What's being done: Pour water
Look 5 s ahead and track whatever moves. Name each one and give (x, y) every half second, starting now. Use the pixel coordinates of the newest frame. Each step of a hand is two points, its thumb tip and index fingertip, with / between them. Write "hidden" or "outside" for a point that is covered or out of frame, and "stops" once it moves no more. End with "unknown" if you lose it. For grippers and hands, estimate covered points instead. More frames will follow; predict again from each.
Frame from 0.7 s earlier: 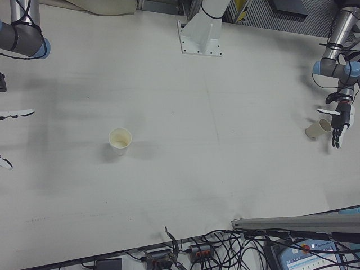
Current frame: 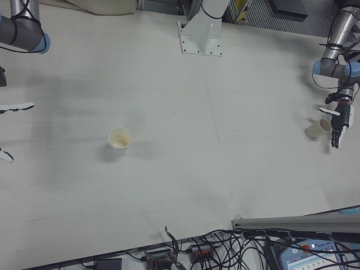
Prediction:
white paper cup: (120, 141) (120, 141) (120, 141) (120, 141) (120, 141) (120, 141) (120, 141) (120, 141) (120, 141) (120, 141) (114, 136)
left robot hand: (34, 105)/(13, 161) (34, 104)/(14, 160) (33, 104)/(13, 160) (33, 104)/(12, 160) (33, 104)/(12, 161) (43, 110)/(24, 164) (53, 116)/(37, 168) (75, 118)/(63, 169) (98, 120)/(91, 169) (116, 122)/(116, 163) (121, 119)/(119, 156)
right robot hand: (319, 109)/(339, 145) (315, 112)/(336, 147) (312, 114)/(332, 148) (309, 115)/(326, 147) (307, 115)/(321, 145) (307, 117)/(319, 139) (307, 118)/(317, 134) (309, 122)/(318, 133) (312, 125)/(319, 134) (313, 125)/(320, 133) (305, 124)/(312, 132)

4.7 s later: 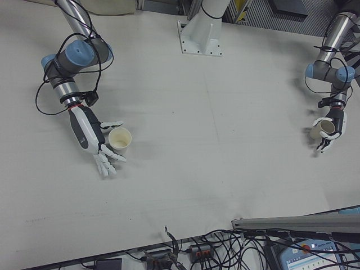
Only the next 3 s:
white paper cup: (120, 141) (110, 133) (100, 125) (92, 118) (149, 110) (205, 102) (246, 96)
beige paper cup: (322, 130) (310, 129) (298, 128) (286, 127) (283, 123) (280, 119) (277, 116)
left robot hand: (123, 123)/(125, 160) (120, 117)/(116, 154) (117, 112)/(106, 147) (116, 106)/(98, 141) (164, 98)/(157, 130) (213, 90)/(215, 120) (247, 84)/(257, 113)
right robot hand: (313, 125)/(321, 133) (301, 124)/(307, 132) (288, 123)/(294, 131) (276, 121)/(281, 130) (272, 117)/(276, 125) (268, 112)/(272, 120) (265, 109)/(269, 116)

